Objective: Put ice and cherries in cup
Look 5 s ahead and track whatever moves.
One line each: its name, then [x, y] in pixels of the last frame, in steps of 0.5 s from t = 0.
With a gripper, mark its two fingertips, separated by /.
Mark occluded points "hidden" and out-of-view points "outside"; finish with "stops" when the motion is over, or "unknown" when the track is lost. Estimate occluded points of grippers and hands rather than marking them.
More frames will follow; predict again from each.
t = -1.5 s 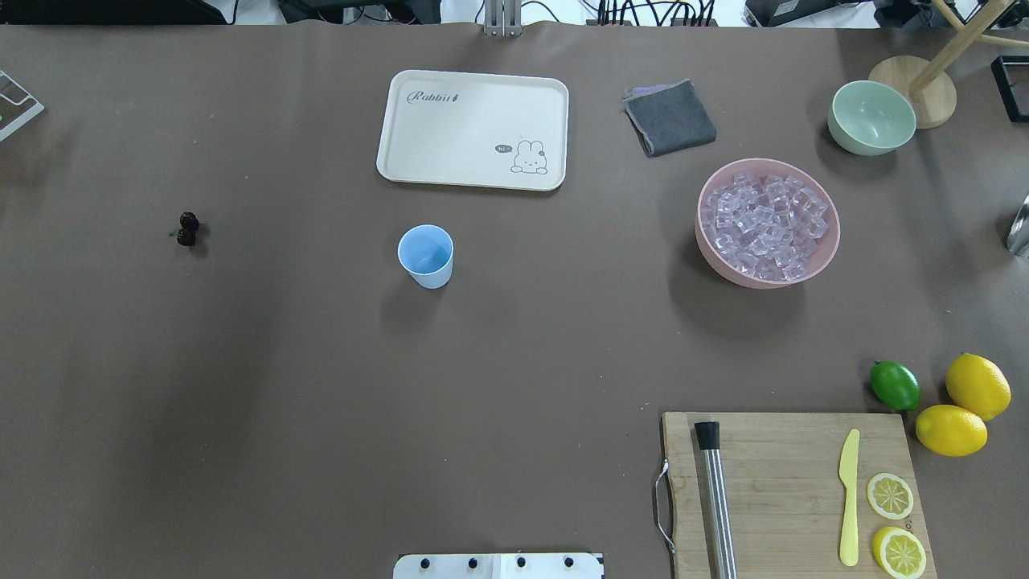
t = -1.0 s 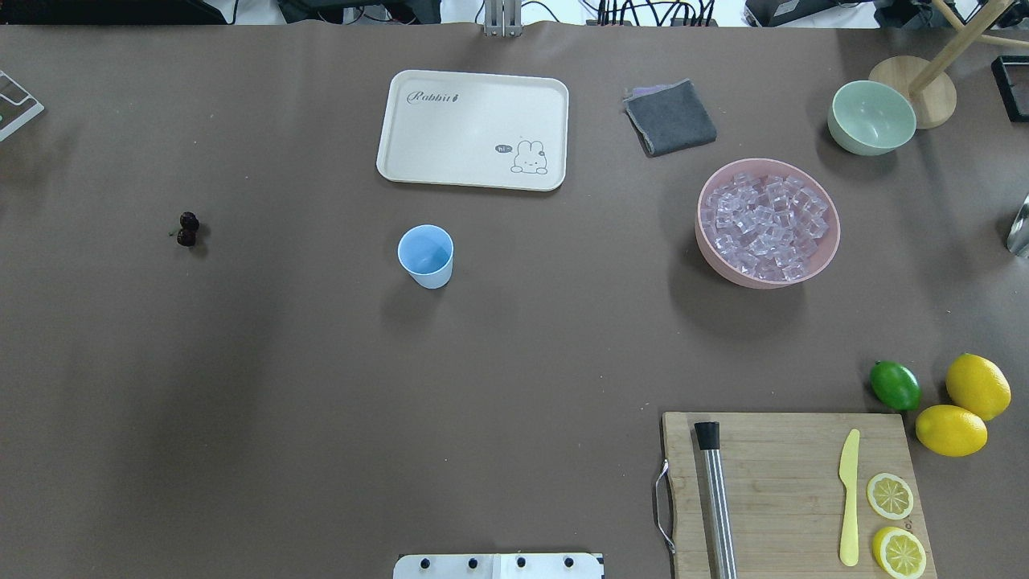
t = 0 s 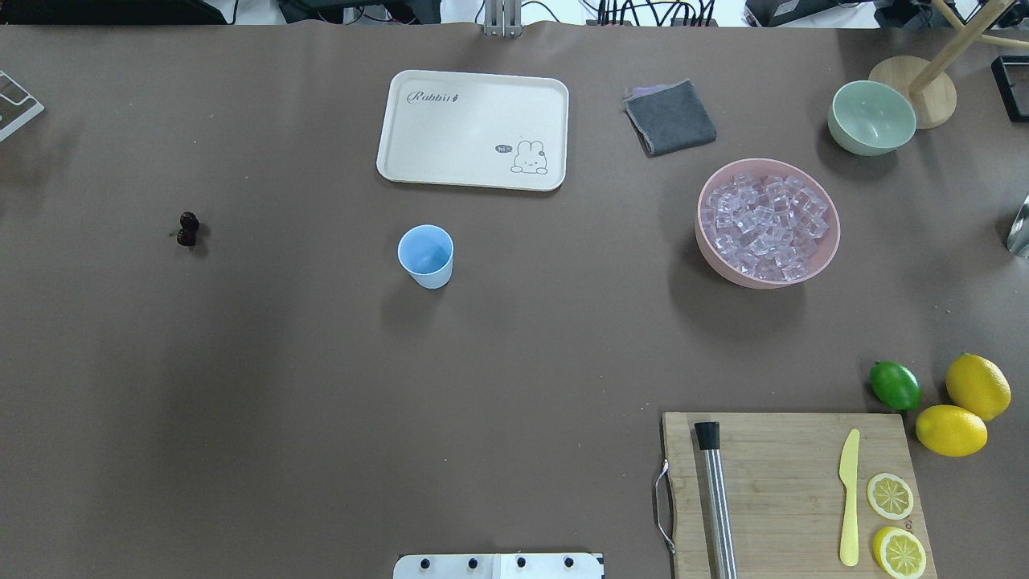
robot's right gripper: outside [960, 139]/[1018, 133] [853, 193]/[903, 180] [766, 212]/[815, 197] [749, 233]/[795, 216] [742, 246]/[788, 228] [741, 249]/[783, 233] [745, 247]/[771, 237] [748, 245]/[767, 237] [756, 246]/[767, 241] [758, 232]/[770, 227]

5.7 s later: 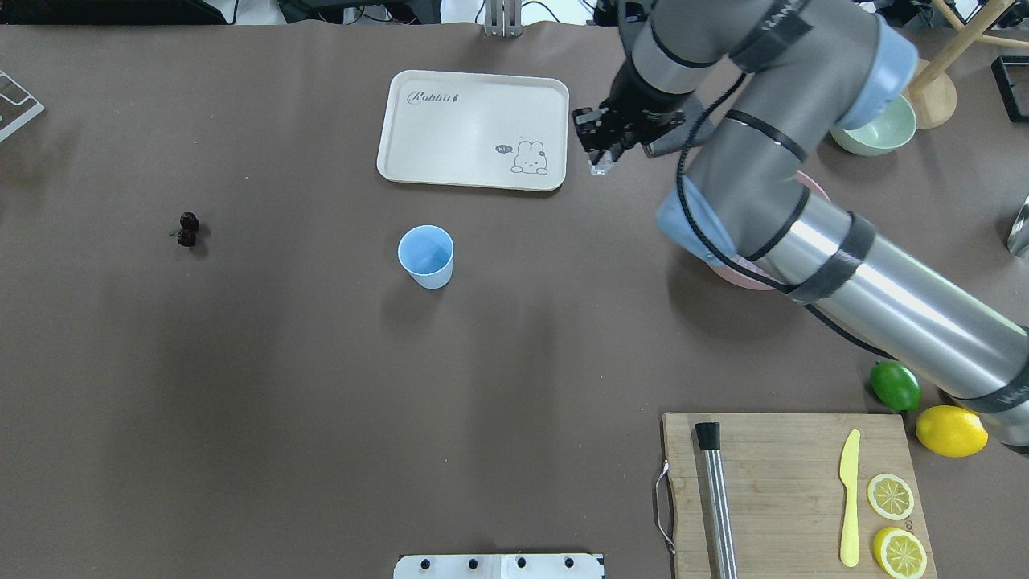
clear ice cube: [600, 164] [473, 190] [426, 214] hidden [423, 267] stops
robot's right gripper: [591, 159]/[607, 157] [462, 183]/[478, 182] [412, 218]/[428, 217] [401, 239]/[427, 236] [425, 161]/[491, 159] [614, 123]/[678, 115] [731, 167]/[791, 140] [744, 193]/[802, 162] [746, 203]/[800, 175] [757, 204]/[799, 182] [756, 205]/[794, 185]

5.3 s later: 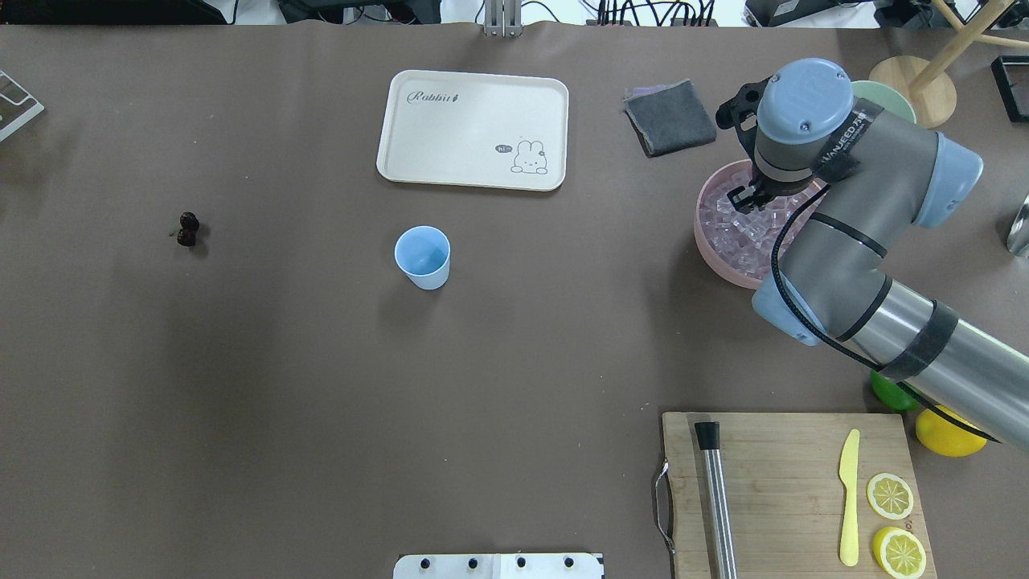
clear ice cube: [743, 204] [739, 201] [735, 198] [689, 185] [624, 177] hidden hidden [428, 262] stops
robot's right gripper: [759, 205]/[790, 188] [766, 204]/[780, 196] [762, 198]/[776, 190] [719, 185]/[734, 178] [546, 192]/[564, 189] [425, 228]/[442, 227] [414, 239]/[430, 238] [402, 232]/[435, 230] [431, 195]/[499, 190] [651, 188]/[711, 163] [749, 216]/[802, 185]

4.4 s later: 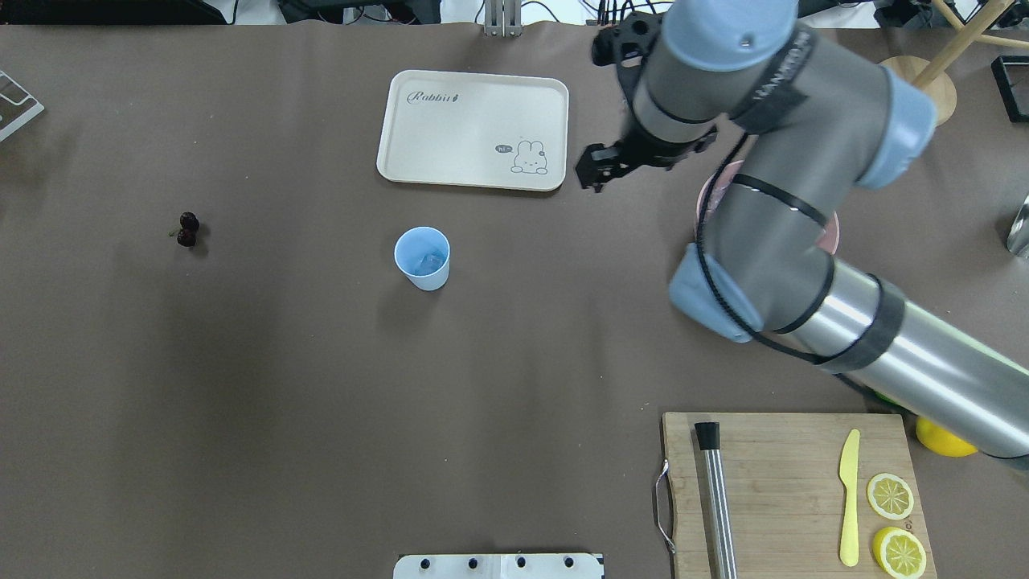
clear ice cube: hidden [743, 228] [743, 228] [743, 228] [739, 231] [735, 234] [734, 234] [739, 229] [744, 220] [704, 199] [574, 173]
robot's left gripper: outside outside outside/[1, 155] outside/[3, 156] outside/[4, 158] outside/[6, 157] stops
robot's right gripper: [593, 184]/[658, 164] [735, 211]/[790, 181] [757, 223]/[805, 192] [755, 225]/[800, 194] [745, 225]/[789, 194] [737, 233]/[782, 204] [733, 236]/[772, 212] [740, 233]/[760, 220] [746, 225]/[761, 216] [729, 204]/[746, 195] [609, 168]/[628, 162]

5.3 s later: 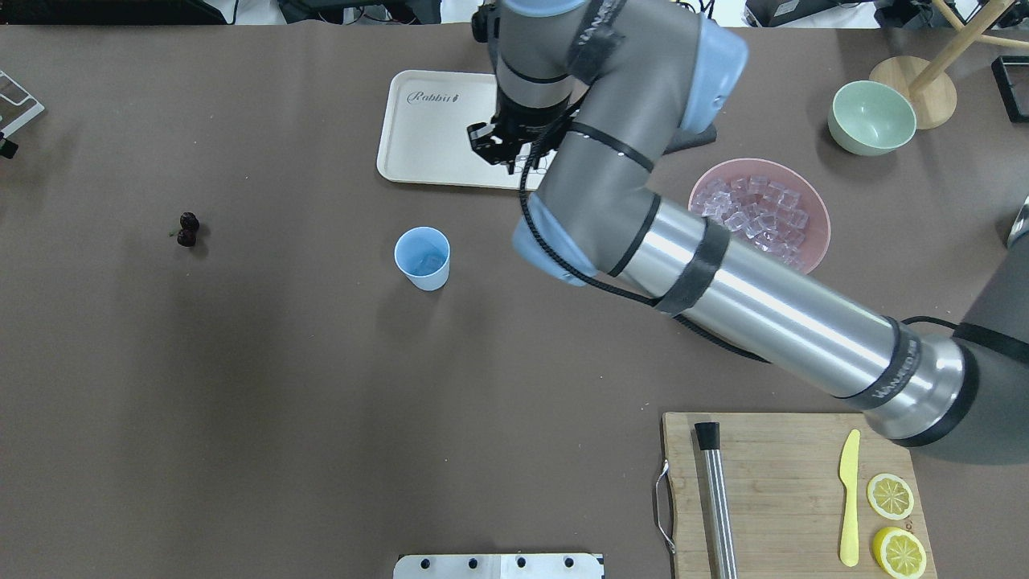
dark cherries: [188, 228] [188, 228] [188, 228] [188, 228] [188, 228] [188, 228] [188, 228] [188, 228] [196, 225] [258, 198] [340, 188]
clear ice cube: [494, 158] [420, 212] [405, 248] [412, 255] [420, 257] stops
robot's left gripper: outside/[14, 154] outside/[26, 141] outside/[18, 139] outside/[18, 140] outside/[40, 136] [118, 155]/[168, 177] [164, 210]/[210, 230] [161, 227]/[202, 245] [185, 235]/[193, 239] [241, 200]/[249, 203] [353, 188]/[361, 190]
robot's right gripper: [513, 168]/[533, 164] [439, 214]/[459, 210] [425, 248]/[444, 243] [417, 243]/[437, 238] [395, 239]/[452, 223] [490, 148]/[559, 136] [764, 133]/[821, 107] [912, 163]/[961, 129] [973, 188]/[1019, 151] [1027, 218]/outside outside

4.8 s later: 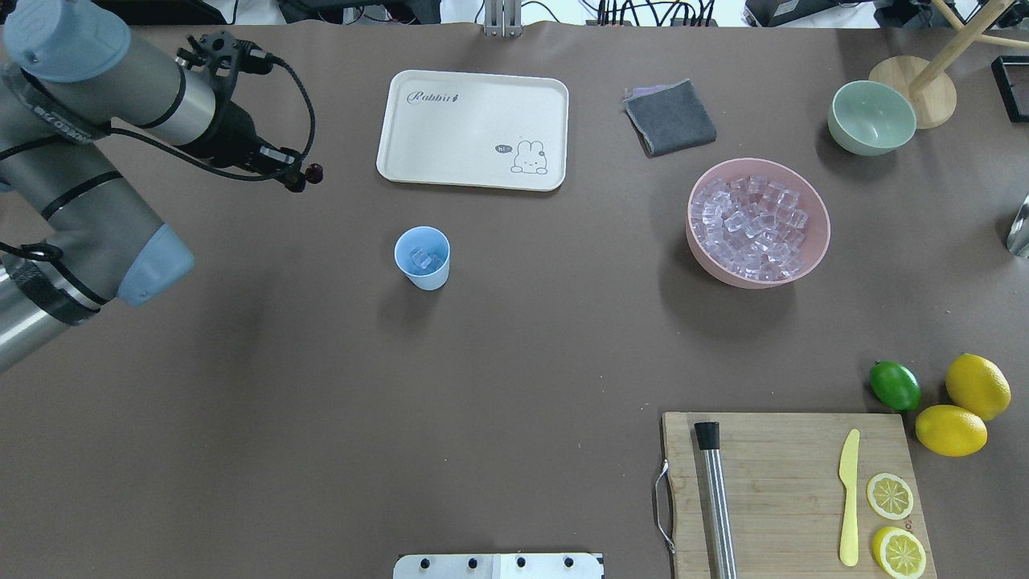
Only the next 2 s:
dark cherries: [307, 175] [377, 203] [425, 236] [430, 260] [431, 262]
robot's left gripper: [297, 184]/[305, 186] [391, 206]/[400, 207] [413, 233]/[422, 234] [383, 235]/[426, 242] [222, 141]/[280, 145]

